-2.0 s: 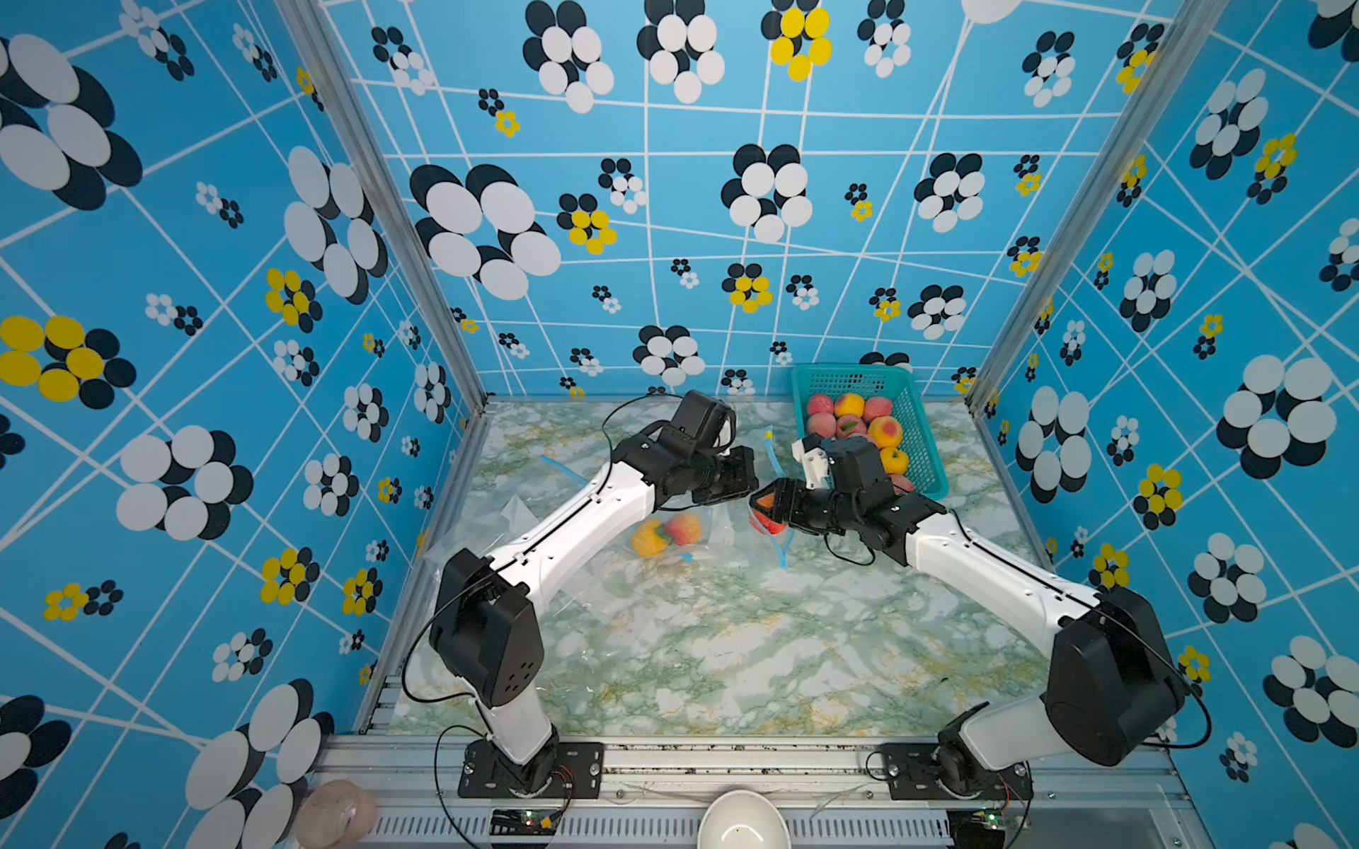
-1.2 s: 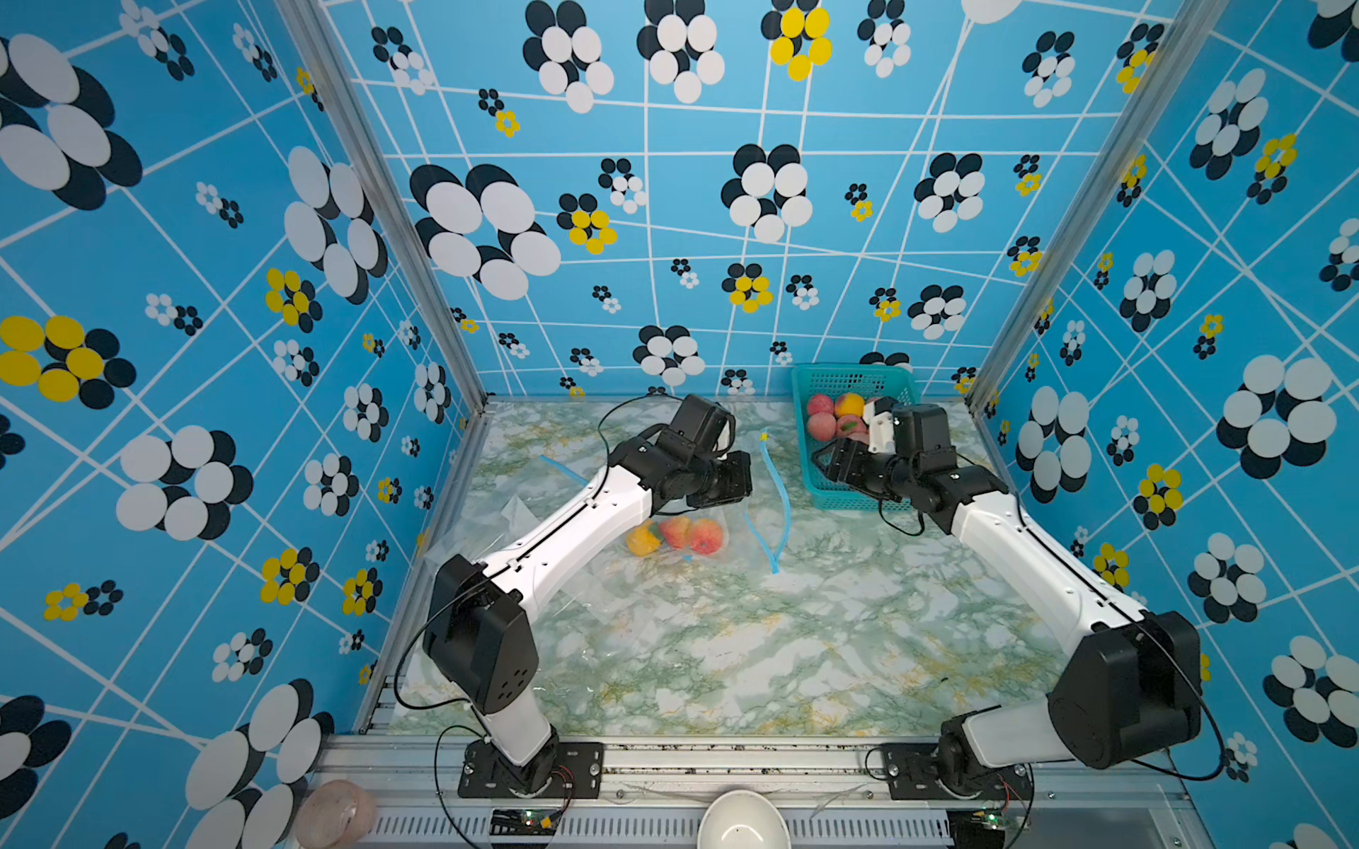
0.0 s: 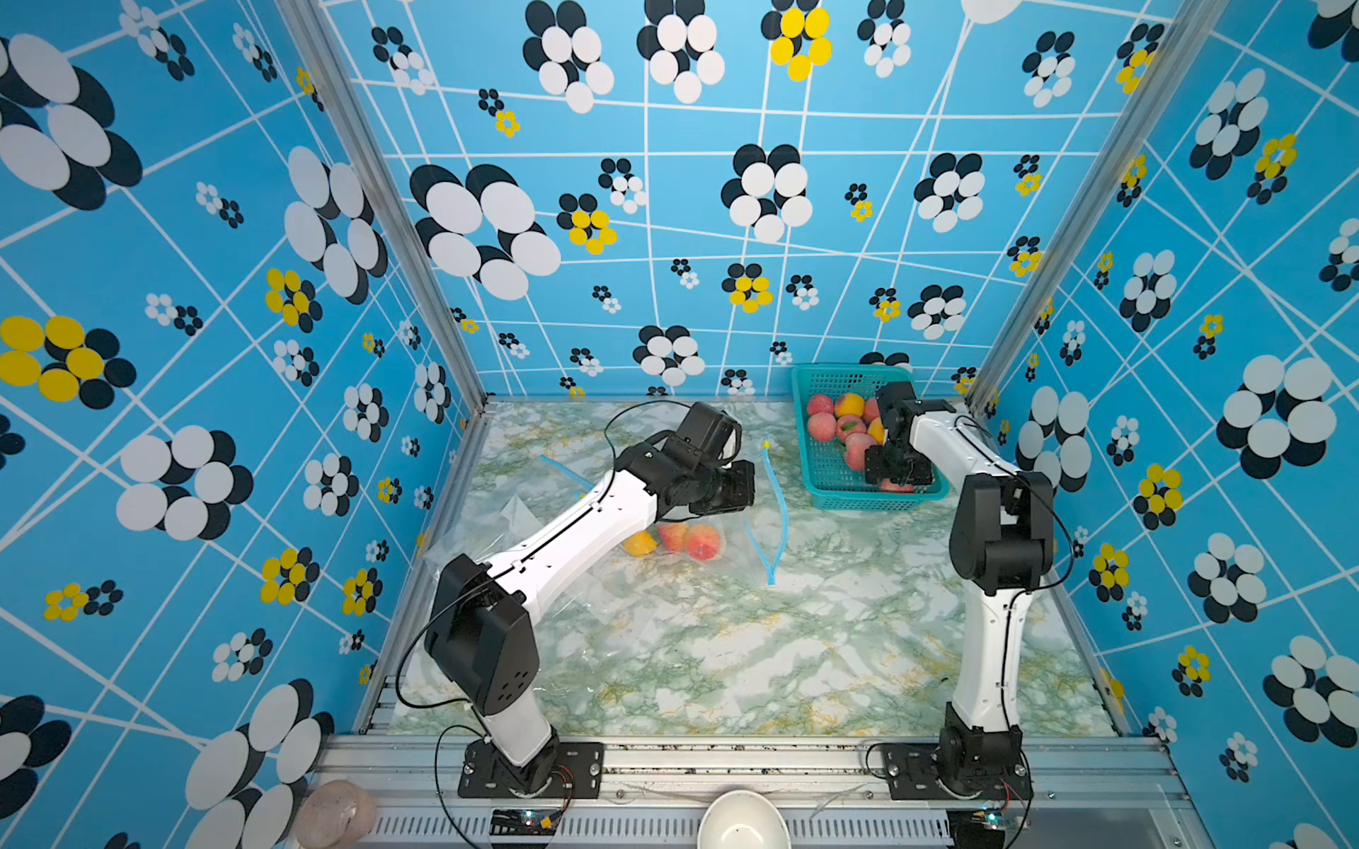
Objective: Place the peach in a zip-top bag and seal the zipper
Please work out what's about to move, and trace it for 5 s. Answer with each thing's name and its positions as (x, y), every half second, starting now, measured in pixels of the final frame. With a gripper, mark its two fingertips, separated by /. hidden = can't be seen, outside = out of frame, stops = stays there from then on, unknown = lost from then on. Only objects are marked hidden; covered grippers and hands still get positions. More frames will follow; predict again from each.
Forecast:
clear zip-top bag with blue zipper: (692, 520) (692, 520) (692, 520) (694, 520) (703, 516) (703, 516) (703, 516) (727, 499) (756, 505) (780, 512) (787, 496)
yellow peach: (639, 541) (639, 541) (639, 541) (639, 541) (646, 543) (646, 543) (646, 543) (676, 542) (702, 555) (721, 567) (729, 558)
orange-red peach: (673, 535) (673, 535) (673, 535) (673, 535) (679, 535) (679, 535) (679, 535) (705, 525) (727, 534) (745, 543) (752, 533)
orange-red peach: (703, 541) (703, 541) (703, 541) (703, 541) (707, 541) (707, 541) (707, 541) (726, 524) (747, 538) (764, 554) (764, 543)
pink peach: (896, 478) (894, 478) (824, 469) (775, 520) (737, 543) (737, 543) (737, 543) (752, 520) (773, 537) (790, 557) (788, 540)
robot's left gripper: (753, 497)/(753, 497) (750, 498)/(750, 498) (751, 496)/(751, 496) (754, 493)/(754, 493) (757, 487)/(757, 487) (756, 487)/(756, 487) (756, 487)/(756, 487) (748, 480)/(748, 480) (774, 478)/(774, 478) (786, 481)/(811, 485) (756, 443)/(776, 456)
robot's right gripper: (876, 481)/(912, 482) (879, 474)/(910, 475) (810, 457)/(838, 459) (759, 508)/(780, 515) (753, 506)/(779, 515) (790, 497)/(814, 503) (779, 515)/(794, 519) (785, 494)/(786, 494) (808, 475)/(808, 475) (833, 499)/(834, 499) (829, 489)/(829, 489)

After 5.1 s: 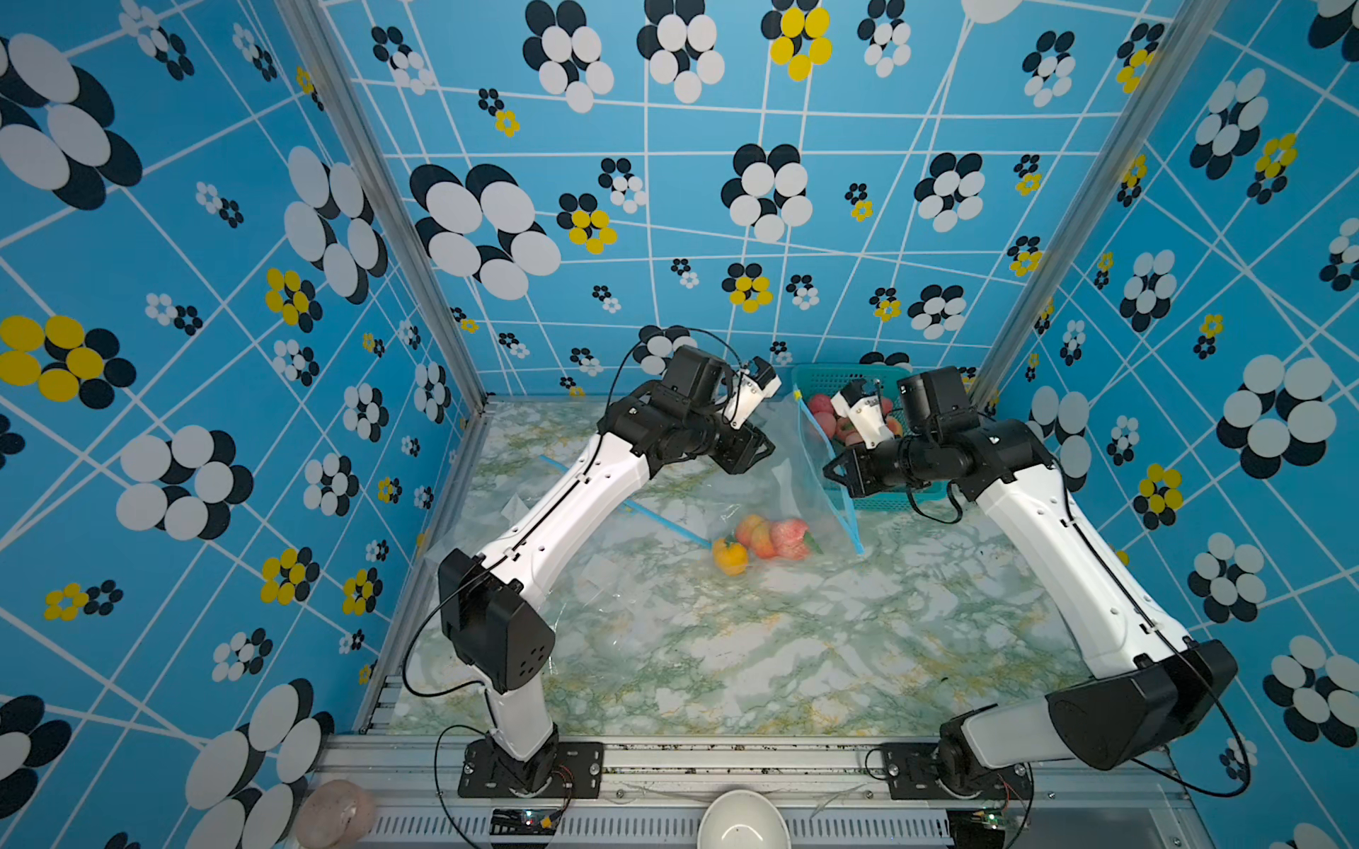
yellow peach: (730, 556) (783, 530) (783, 537) (785, 534) (782, 532) (773, 530) (758, 529) (766, 546) stops
orange-red peach: (754, 531) (785, 509) (776, 517) (771, 517) (762, 516) (749, 516) (733, 516) (739, 531) (744, 534) stops
orange-red peach: (764, 541) (805, 529) (806, 537) (807, 533) (802, 533) (793, 531) (781, 529) (788, 548) stops
pink peach: (788, 537) (814, 533) (817, 541) (818, 537) (813, 539) (808, 533) (803, 522) (810, 542) stops
robot's left gripper: (754, 434)/(772, 450) (729, 392)/(740, 412) (747, 414)/(752, 436) (738, 418)/(742, 445) (768, 445)/(768, 445) (755, 447)/(755, 447) (771, 442)/(771, 442) stops
robot's right gripper: (825, 474)/(826, 473) (816, 481)/(816, 481) (821, 478)/(821, 478) (823, 471)/(823, 471) (819, 469)/(819, 469) (813, 454)/(820, 451) (787, 437)/(803, 418) (763, 443)/(773, 426) (762, 437)/(764, 432) (776, 441)/(777, 438) (806, 446)/(808, 444)

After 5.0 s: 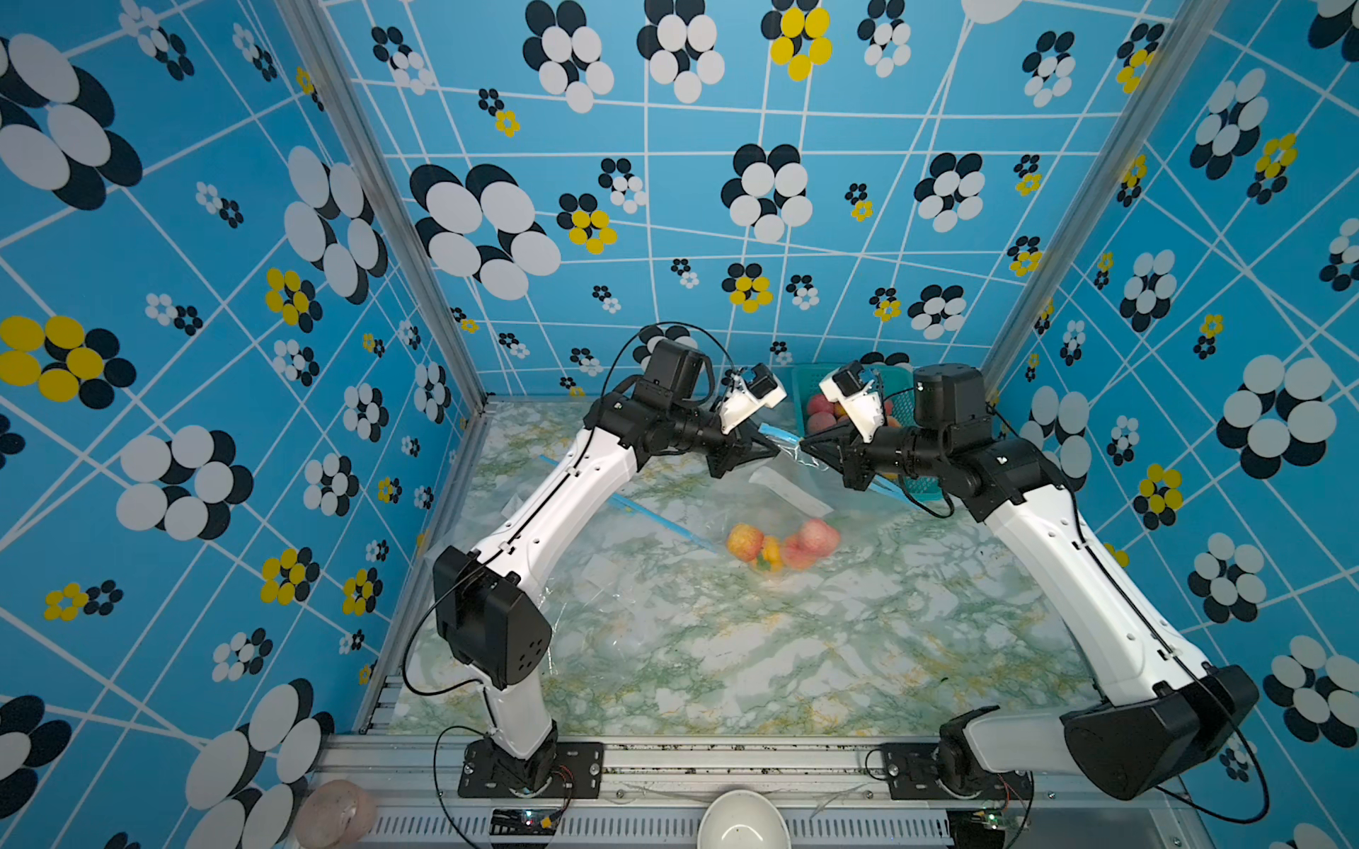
clear zip-top bag with blue zipper: (801, 505) (801, 507) (796, 490) (795, 489) (795, 487) (795, 486) (800, 489) (834, 504) (908, 545) (943, 583) (963, 595)
yellow peach: (769, 552) (764, 550) (767, 535) (766, 534) (765, 533) (765, 533) (771, 534) (815, 541) (915, 574) (972, 623) (998, 642)
orange-red peach: (745, 541) (737, 543) (741, 524) (740, 523) (739, 521) (742, 521) (747, 529) (789, 540) (881, 576) (933, 610) (958, 623)
orange-red peach: (796, 552) (790, 556) (790, 539) (790, 535) (790, 530) (792, 528) (796, 525) (841, 531) (933, 558) (966, 590) (982, 603)
pink peach: (818, 539) (813, 548) (809, 526) (810, 521) (811, 516) (816, 514) (819, 506) (860, 511) (936, 539) (936, 575) (938, 589)
robot's left gripper: (778, 451)/(778, 451) (774, 453)/(774, 453) (768, 437)/(768, 437) (766, 434)/(766, 434) (771, 427)/(771, 427) (784, 434)/(784, 434) (795, 442)/(795, 442) (807, 451)/(807, 451) (915, 531)/(915, 531) (918, 559)/(918, 559) (888, 529)/(901, 538)
robot's right gripper: (803, 445)/(804, 443) (848, 477)/(851, 476) (877, 473)/(879, 473) (896, 478)/(904, 478) (885, 444)/(907, 456) (843, 426)/(851, 450) (841, 425)/(846, 446) (865, 431)/(865, 431) (985, 494)/(985, 494) (968, 516)/(968, 517) (965, 495)/(965, 495)

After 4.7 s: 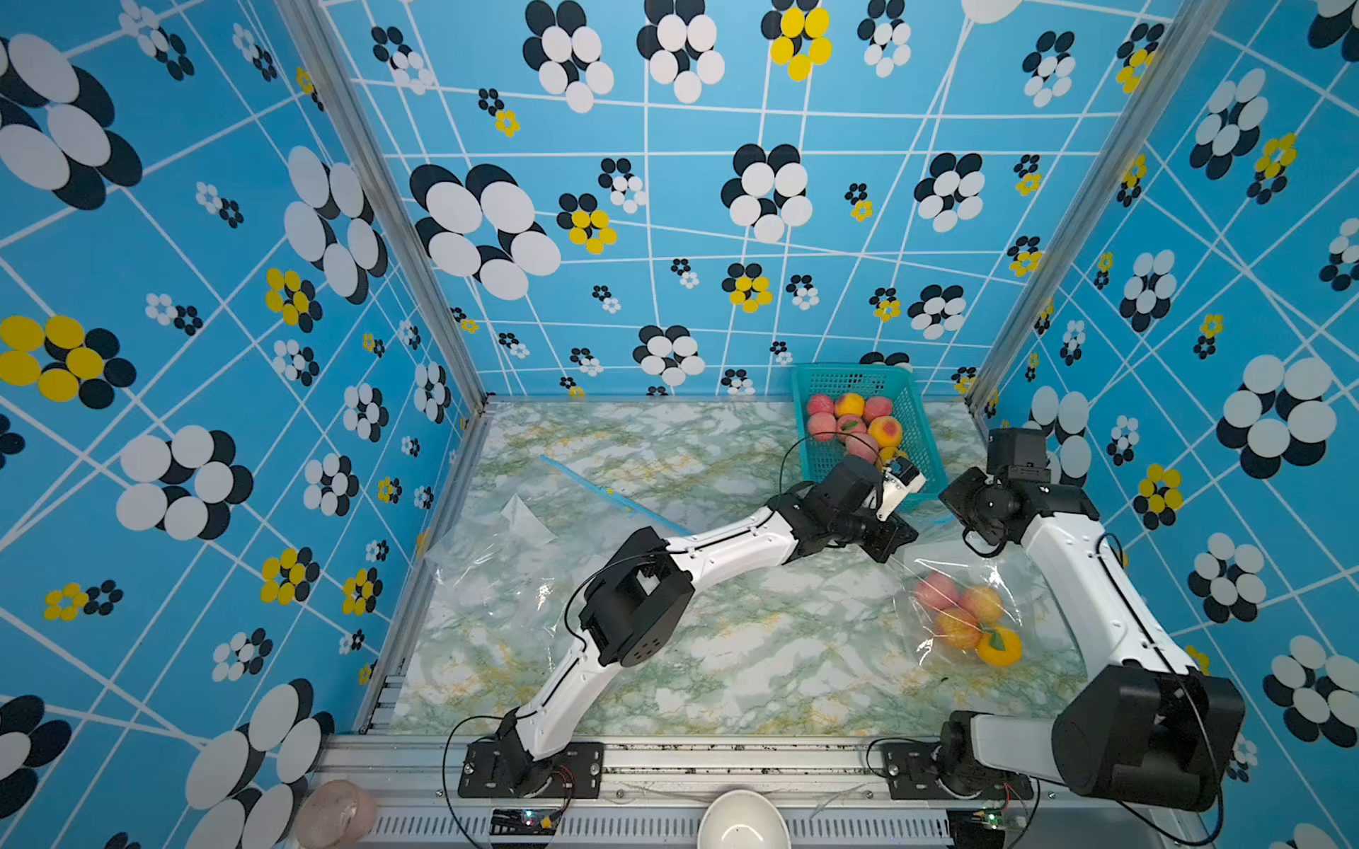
clear zip-top bag with blue zipper: (605, 586) (605, 586) (605, 586) (605, 586) (605, 586) (605, 586) (611, 588) (621, 588) (645, 578) (659, 562) (661, 562)
robot's left gripper: (915, 536)/(916, 537) (865, 519)/(880, 529) (746, 485)/(764, 490) (613, 508)/(637, 508) (576, 487)/(596, 483) (592, 491)/(610, 487) (607, 501)/(613, 499) (628, 484)/(628, 484) (693, 475)/(693, 475) (708, 465)/(708, 465) (712, 467)/(712, 467)
robot's right gripper: (961, 505)/(962, 506) (959, 496)/(964, 500) (954, 453)/(983, 473) (814, 462)/(847, 466) (790, 475)/(822, 477) (786, 474)/(817, 475) (785, 474)/(816, 476) (787, 472)/(818, 475) (761, 497)/(779, 495) (742, 510)/(749, 508) (734, 504)/(737, 503)

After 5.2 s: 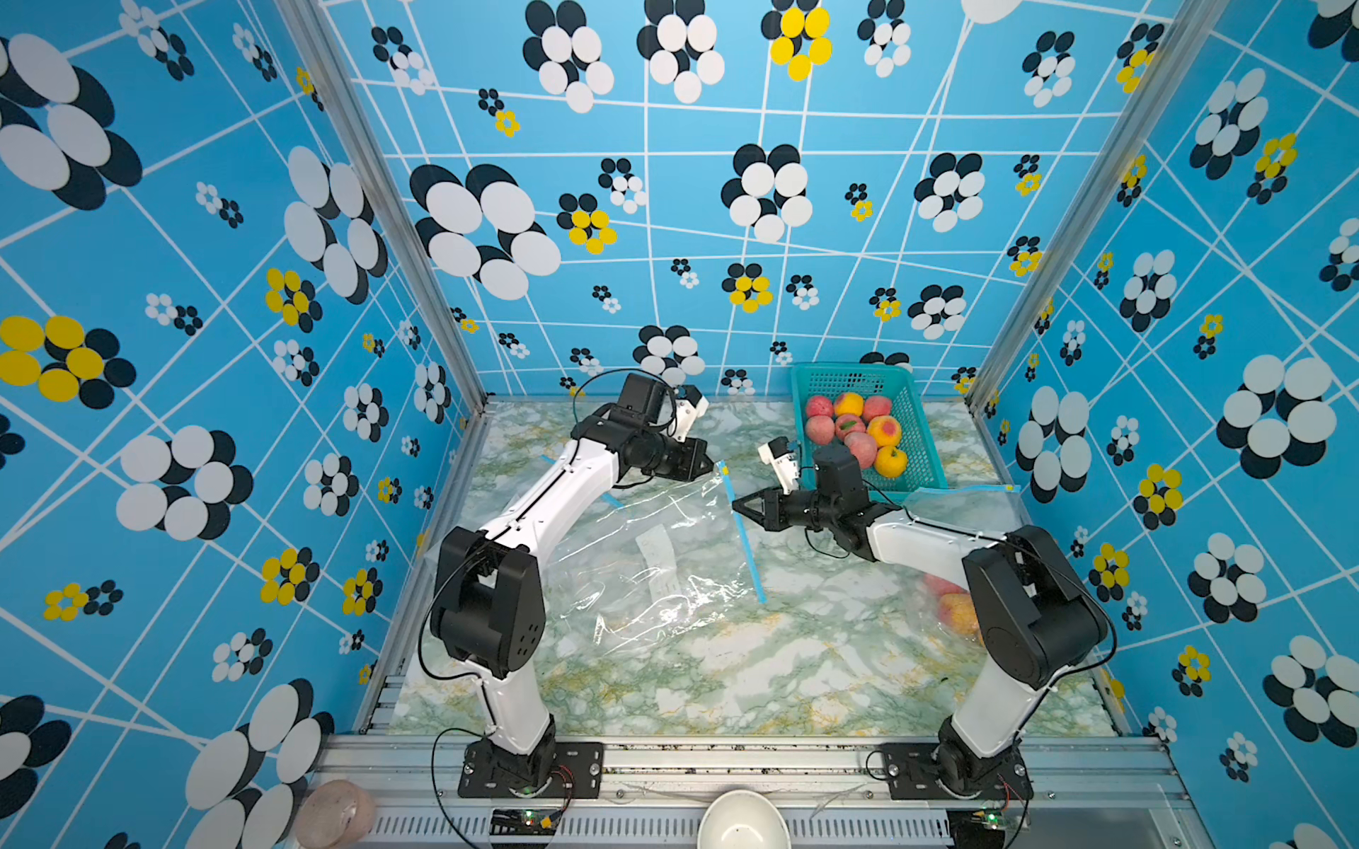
clear zip-top bag with blue zipper: (658, 562) (646, 552) (648, 552) (650, 553) (652, 553) (654, 553) (657, 548) (659, 542) (675, 534) (685, 533) (688, 527)
robot's left gripper: (712, 467)/(712, 467) (712, 467)/(712, 467) (716, 469)/(716, 469) (719, 466)/(719, 466) (720, 465)/(720, 465) (726, 468)/(726, 468) (726, 468)/(726, 468) (733, 471)/(733, 471) (701, 427)/(720, 433) (737, 531)/(760, 544) (743, 530)/(762, 537)
robot's right gripper: (733, 505)/(736, 504) (727, 506)/(730, 505) (722, 493)/(726, 491) (723, 529)/(729, 528) (755, 531)/(767, 529) (741, 547)/(752, 547) (738, 542)/(745, 541) (725, 514)/(726, 515) (760, 499)/(760, 499) stops

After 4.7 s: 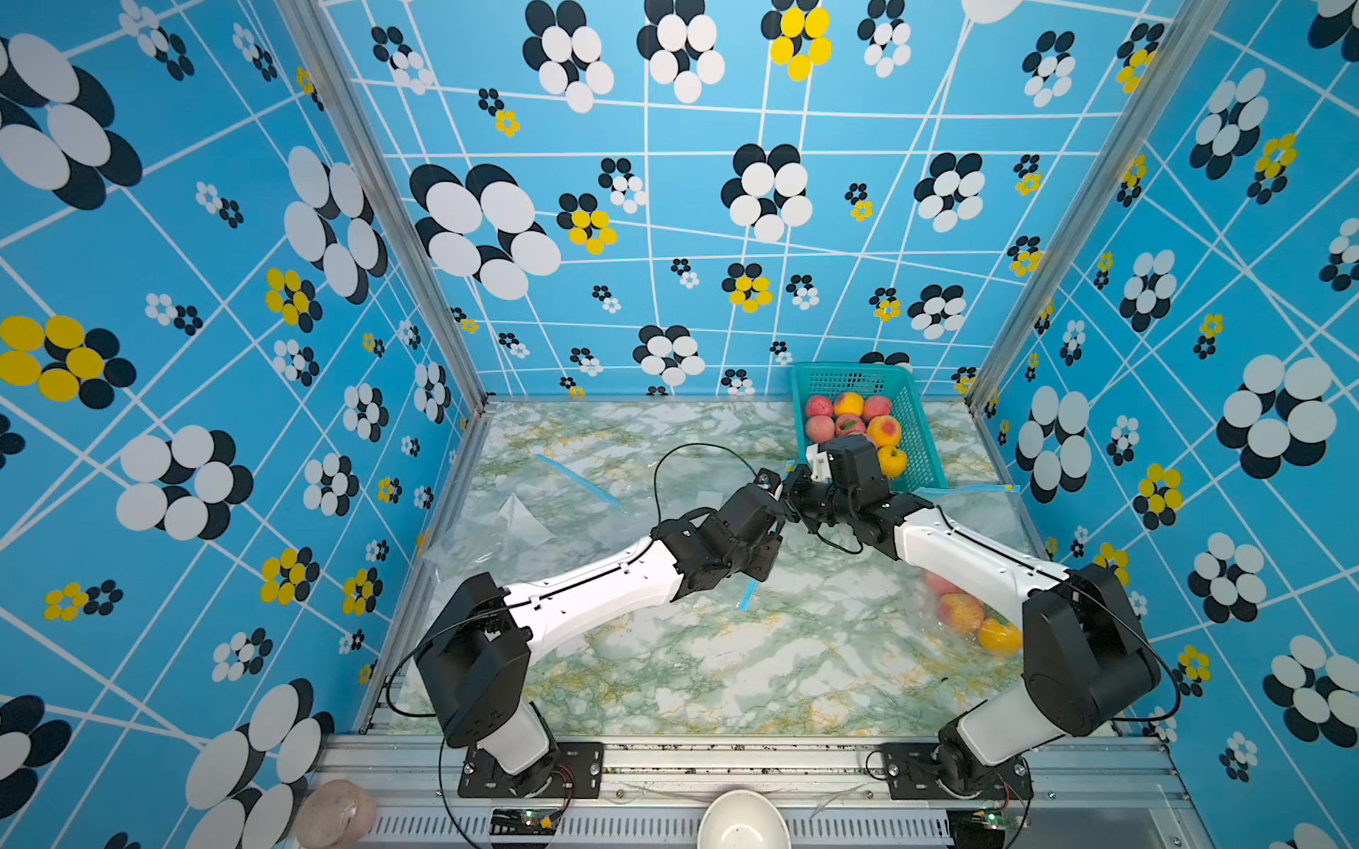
clear zip-top bag with blue zipper: (690, 533) (686, 522) (686, 516) (690, 516) (693, 514) (699, 508) (697, 505) (689, 517) (693, 524) (699, 528) (708, 536)
robot's left gripper: (749, 532)/(774, 544) (737, 530)/(744, 533) (741, 520)/(741, 520) (749, 519)/(749, 519) (753, 514)/(753, 514) (759, 497)/(759, 497) (753, 471)/(753, 471) (734, 509)/(734, 509) (748, 532)/(748, 532) stops
robot's right gripper: (761, 494)/(761, 494) (756, 497)/(757, 499) (780, 496)/(797, 507) (763, 520)/(784, 530) (777, 535)/(799, 545) (794, 522)/(800, 526) (781, 497)/(786, 500) (742, 518)/(759, 524) (790, 527)/(815, 536) (829, 499)/(856, 511) (849, 450)/(881, 461)

